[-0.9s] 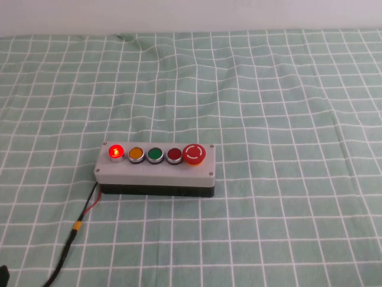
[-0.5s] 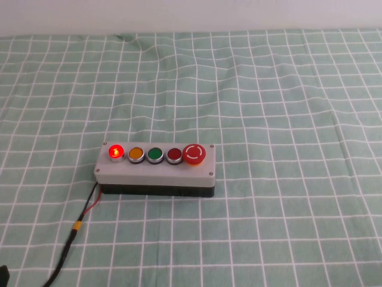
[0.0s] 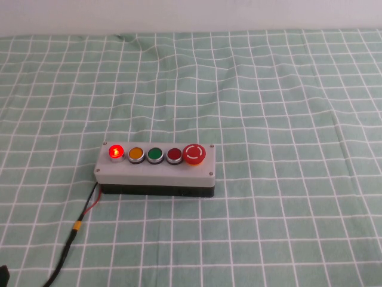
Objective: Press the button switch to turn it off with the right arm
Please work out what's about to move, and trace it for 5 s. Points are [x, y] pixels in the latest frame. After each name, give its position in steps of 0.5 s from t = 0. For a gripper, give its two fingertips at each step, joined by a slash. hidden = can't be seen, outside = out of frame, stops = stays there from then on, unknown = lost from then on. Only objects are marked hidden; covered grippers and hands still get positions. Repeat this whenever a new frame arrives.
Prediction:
right gripper: outside outside outside outside outside outside [281, 108]/[281, 100] [177, 117]/[173, 108] [109, 147]/[103, 140] [102, 155]/[96, 148] [131, 94]/[121, 85]

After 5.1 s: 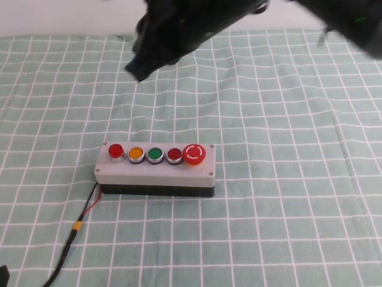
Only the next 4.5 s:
right gripper: [138, 79]/[127, 69] [255, 120]/[251, 112] [362, 185]/[360, 175] [371, 184]/[369, 173] outside outside outside outside outside outside

